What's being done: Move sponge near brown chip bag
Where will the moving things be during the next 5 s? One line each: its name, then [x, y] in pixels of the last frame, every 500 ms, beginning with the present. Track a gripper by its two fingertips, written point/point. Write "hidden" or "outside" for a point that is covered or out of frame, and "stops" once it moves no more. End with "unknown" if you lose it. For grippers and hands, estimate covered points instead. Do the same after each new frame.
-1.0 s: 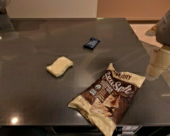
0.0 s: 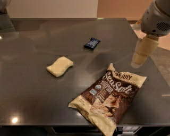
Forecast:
yellow sponge: [59, 67] [59, 67] [59, 67] [59, 67] [59, 67] [59, 67] [59, 67] [60, 66] [61, 65] [68, 64] [77, 65]
robot gripper: [135, 66]/[134, 28] [119, 58]/[118, 24] [101, 56]/[101, 23] [86, 60]/[86, 29] [74, 67]/[75, 37] [70, 70]/[71, 43] [66, 74]/[67, 49] [64, 75]/[65, 55] [65, 72]/[66, 61] [72, 70]/[73, 59] [82, 71]/[82, 61]

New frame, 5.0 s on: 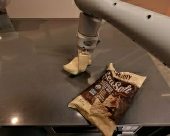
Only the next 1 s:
yellow sponge: [77, 65] [84, 69] [88, 71]
robot gripper: [82, 71]/[82, 61] [89, 75]/[89, 64] [93, 77]/[93, 66]

